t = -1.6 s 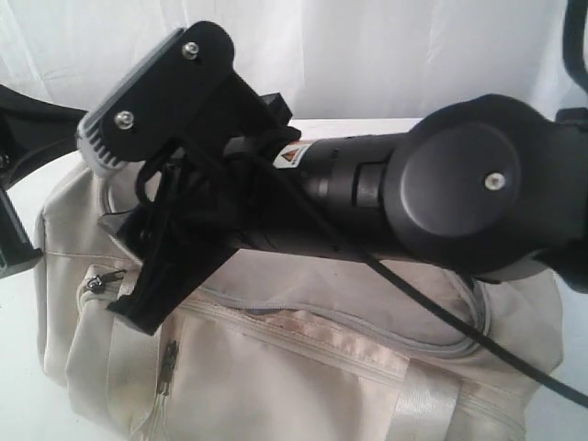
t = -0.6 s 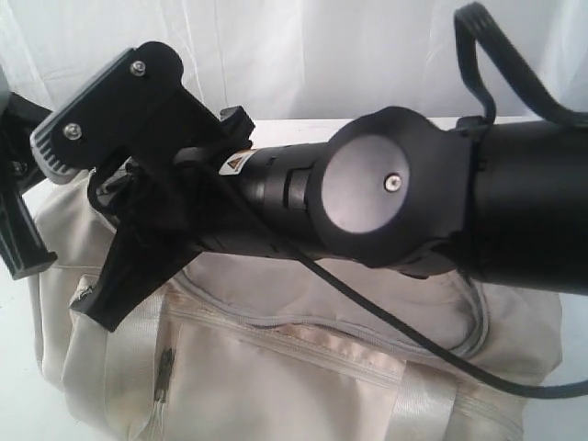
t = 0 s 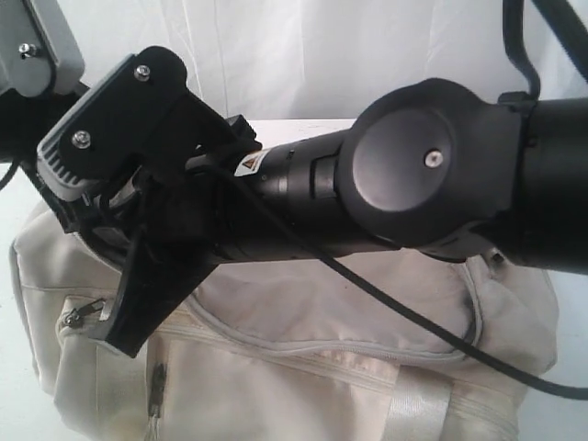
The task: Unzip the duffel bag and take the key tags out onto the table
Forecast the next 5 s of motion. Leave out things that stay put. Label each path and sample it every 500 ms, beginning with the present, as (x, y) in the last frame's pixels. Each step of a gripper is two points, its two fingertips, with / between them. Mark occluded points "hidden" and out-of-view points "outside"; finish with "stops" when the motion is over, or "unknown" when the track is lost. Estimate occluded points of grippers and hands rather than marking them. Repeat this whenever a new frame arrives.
beige duffel bag: (287, 302) (285, 301) (284, 299) (283, 296) (283, 287) (283, 285) (283, 285) (283, 286) (283, 291) stops
robot's left gripper: (134, 114)/(139, 122) (152, 109)/(157, 116) (150, 105)/(155, 112) (33, 18)/(84, 54) (18, 144)/(51, 199) (32, 220)/(53, 281) (37, 279)/(58, 338) (32, 250)/(62, 299) stops
robot's right gripper: (92, 242)/(96, 237) (88, 251)/(92, 245) (95, 230)/(99, 224) (185, 122)/(189, 118) (241, 41)/(245, 40) (284, 34)/(313, 44) outside/(291, 1) (228, 148)/(234, 143) (361, 207)/(364, 202) (311, 208)/(332, 186) (342, 203)/(391, 165)

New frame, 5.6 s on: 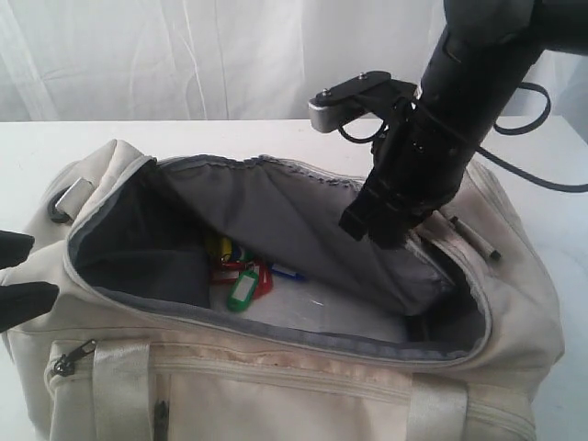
beige duffel bag: (283, 294) (283, 281) (284, 277) (283, 292) stops
bunch of colourful key tags: (253, 264) (253, 264) (253, 264) (253, 264) (253, 264) (253, 264) (248, 256) (270, 215) (362, 149) (489, 145) hidden
robot's left gripper: (29, 248)/(60, 297) (29, 248)/(59, 297) (29, 248)/(59, 297) (29, 249)/(59, 298) (29, 248)/(59, 297) (29, 248)/(59, 297) (29, 248)/(59, 297) (29, 248)/(59, 297) (29, 248)/(59, 297) (33, 266)/(60, 318) (19, 259)/(48, 314)
robot's right gripper: (375, 244)/(380, 240) (369, 79)/(371, 77) (381, 89)/(386, 86) (348, 101)/(402, 82) (253, 202)/(293, 177) (258, 281)/(299, 259) (252, 272)/(290, 255) (265, 228)/(268, 226) (312, 78)/(316, 75) outside outside

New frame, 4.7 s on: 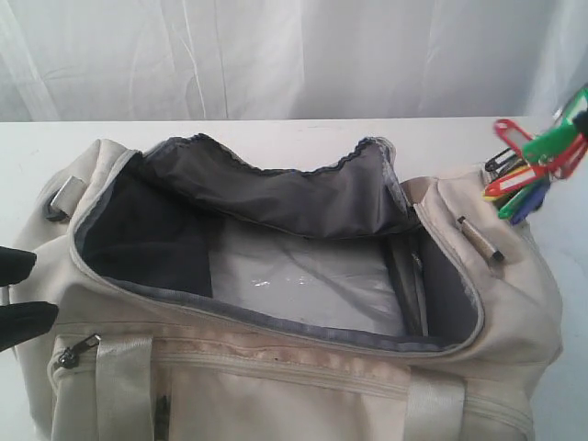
beige duffel bag: (283, 292) (283, 292) (227, 293) (192, 294) stops
bunch of colourful key tags: (540, 162) hidden hidden (332, 237) (349, 222) (405, 280) (429, 299) (424, 296) (447, 296) stops
robot's left gripper: (31, 265)/(58, 318) (13, 257)/(42, 313) (10, 254)/(39, 311) (5, 237)/(37, 291) (5, 237)/(37, 291) (5, 237)/(37, 291) (5, 238)/(37, 292) (9, 252)/(39, 308) (11, 243)/(39, 299) outside outside
robot's right gripper: outside (557, 256)/(562, 254) (345, 277)/(348, 276) (246, 254)/(250, 253) (406, 186)/(410, 185) (431, 243)/(435, 242) (453, 257)/(458, 255) (448, 273)/(497, 254) (537, 156)/outside outside outside

